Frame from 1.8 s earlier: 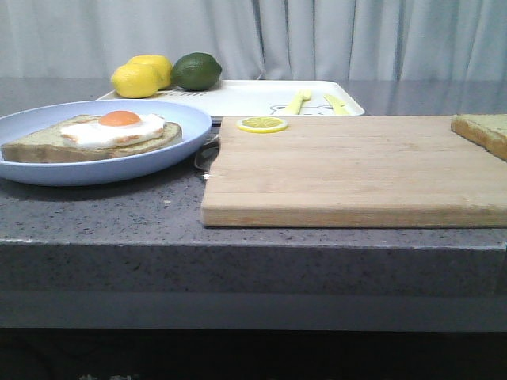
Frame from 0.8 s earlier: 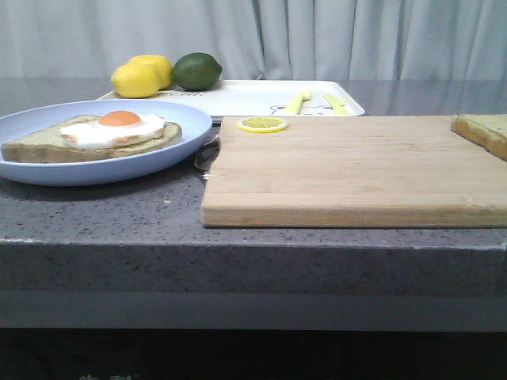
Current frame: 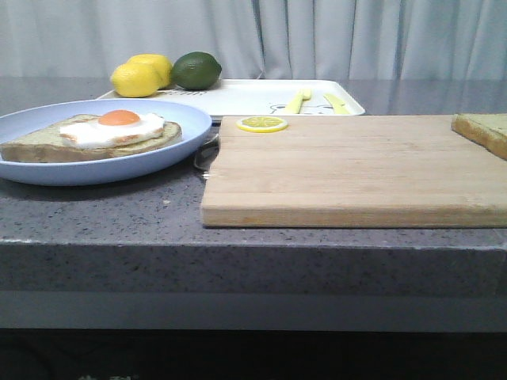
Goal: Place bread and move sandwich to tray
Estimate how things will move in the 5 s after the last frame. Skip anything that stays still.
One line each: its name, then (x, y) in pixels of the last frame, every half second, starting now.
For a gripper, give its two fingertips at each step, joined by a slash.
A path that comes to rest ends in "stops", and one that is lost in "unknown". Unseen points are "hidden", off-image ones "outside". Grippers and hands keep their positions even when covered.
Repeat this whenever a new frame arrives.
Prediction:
bread slice: (490, 133) (490, 133) (490, 133) (490, 133) (490, 133) (490, 133) (490, 132) (491, 111) (395, 57) (176, 8) (66, 44)
robot's right gripper: outside outside outside outside outside outside outside outside outside outside (160, 15)/(166, 26)

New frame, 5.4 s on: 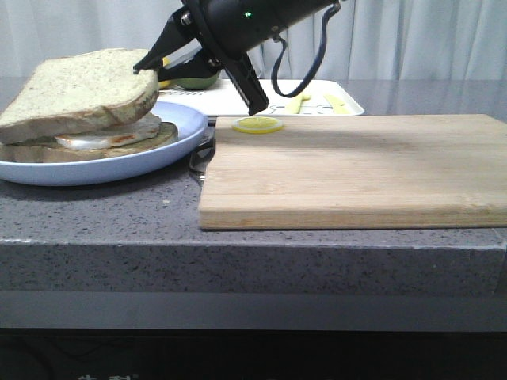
bread slice: (79, 95) (77, 108) (75, 114) (79, 113) (79, 113) (79, 113) (79, 113) (75, 111) (70, 109) (70, 111) (73, 83)
light blue plate: (90, 143) (90, 143) (90, 143) (90, 143) (90, 143) (90, 143) (90, 143) (90, 143) (88, 143) (83, 141) (87, 111)
toasted bread slice: (90, 142) (90, 142) (90, 142) (90, 142) (90, 142) (90, 142) (90, 142) (90, 142) (87, 142) (82, 142) (84, 116)
fried egg: (109, 131) (109, 131) (109, 131) (109, 131) (109, 131) (109, 131) (109, 131) (109, 131) (107, 131) (101, 131) (102, 103)
robot's left gripper: outside outside outside outside outside outside outside outside/(2, 110) outside/(37, 165) (11, 165)/(21, 165) outside
robot's right gripper: (164, 59)/(170, 69) (162, 68)/(174, 85) (165, 67)/(184, 93) (311, 12)/(333, 36) outside outside outside stops

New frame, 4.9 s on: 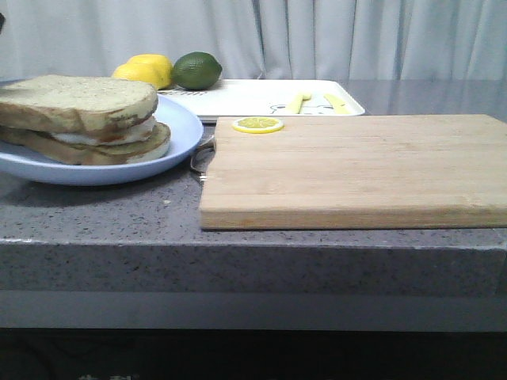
bread slice: (76, 104) (64, 14) (118, 35) (172, 56) (205, 70) (212, 75) stops
light blue plate: (87, 135) (87, 33) (136, 51) (184, 70) (215, 84) (223, 93) stops
toasted bread slice: (86, 141) (81, 35) (132, 56) (184, 77) (216, 90) (222, 92) stops
fried egg: (103, 128) (100, 21) (149, 44) (197, 68) (227, 83) (233, 87) stops
robot's left gripper: (6, 134)/(10, 133) outside (119, 11)/(121, 9) (174, 70)/(176, 69) (179, 94)/(181, 92) (167, 79)/(179, 69) (165, 44)/(165, 44) (107, 5)/(107, 5) (31, 90)/(31, 90) outside outside

